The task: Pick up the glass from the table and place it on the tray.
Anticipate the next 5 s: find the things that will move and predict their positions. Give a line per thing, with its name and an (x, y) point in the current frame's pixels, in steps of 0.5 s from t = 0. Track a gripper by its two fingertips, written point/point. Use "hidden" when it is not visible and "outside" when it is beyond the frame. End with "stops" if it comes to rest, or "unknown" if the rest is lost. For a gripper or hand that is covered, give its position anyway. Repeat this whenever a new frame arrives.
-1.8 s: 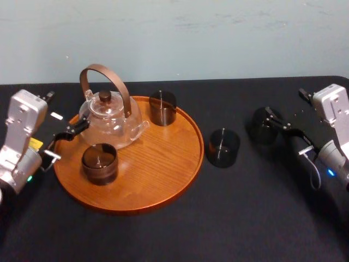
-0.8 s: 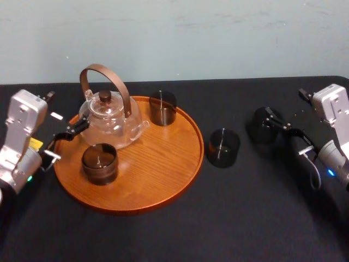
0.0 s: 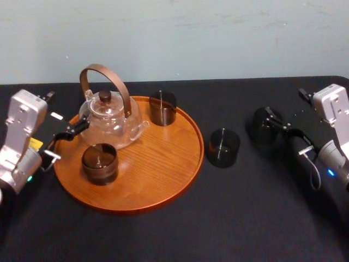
smoky glass cup: (224, 148) (224, 148) (224, 148) (224, 148) (224, 148) (224, 148) (224, 148) (224, 148) (224, 147) (224, 146) (220, 141)
robot's right gripper: (269, 106)/(300, 90) (263, 112)/(293, 96) (245, 132)/(274, 114) (224, 148)/(252, 129) (221, 150)/(247, 132) (218, 154)/(244, 137) (216, 154)/(241, 137) (210, 147)/(234, 132) (208, 146)/(232, 131) (209, 146)/(231, 132) (206, 140)/(228, 124)

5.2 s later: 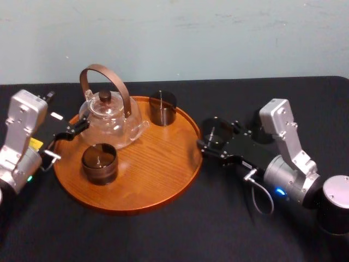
smoky glass cup: (216, 136) (183, 143) (166, 150) (158, 156) (153, 161) (151, 164) stops
robot's right gripper: (197, 138)/(219, 121) (165, 147)/(186, 127) (148, 153)/(168, 133) (139, 161)/(159, 139) (135, 165)/(155, 144) (135, 169)/(154, 148) (135, 169)/(154, 148) (135, 168)/(156, 145) (150, 152)/(173, 127) (183, 151)/(208, 128) (229, 148)/(257, 131)

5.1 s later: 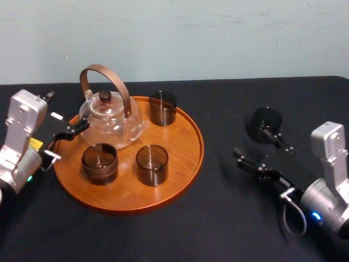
smoky glass cup: (266, 126) (266, 126) (266, 126) (266, 126) (266, 126) (265, 126) (264, 126) (263, 124) (250, 119) (221, 119) (195, 121)
robot's right gripper: (237, 146)/(265, 131) (256, 140)/(284, 128) (265, 131)/(293, 121) (262, 126)/(290, 117) (259, 124)/(286, 115) (253, 121)/(279, 112) (250, 121)/(275, 112) (251, 120)/(274, 112) (237, 113)/(260, 102) (202, 113)/(223, 99) (177, 121)/(197, 105)

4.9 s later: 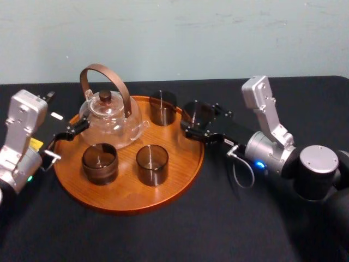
smoky glass cup: (197, 120) (187, 124) (182, 126) (181, 127) (180, 129) (180, 132) stops
robot's right gripper: (181, 119)/(201, 104) (169, 126)/(188, 109) (168, 127)/(187, 111) (167, 127)/(186, 111) (166, 128)/(185, 111) (166, 129)/(186, 110) (177, 118)/(199, 99) (199, 116)/(223, 96) (225, 115)/(250, 98) (233, 116)/(258, 101) (242, 115)/(268, 102)

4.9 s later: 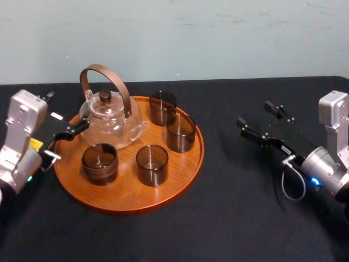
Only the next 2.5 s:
robot's right gripper: (240, 116)/(266, 102) (246, 117)/(273, 104) stops

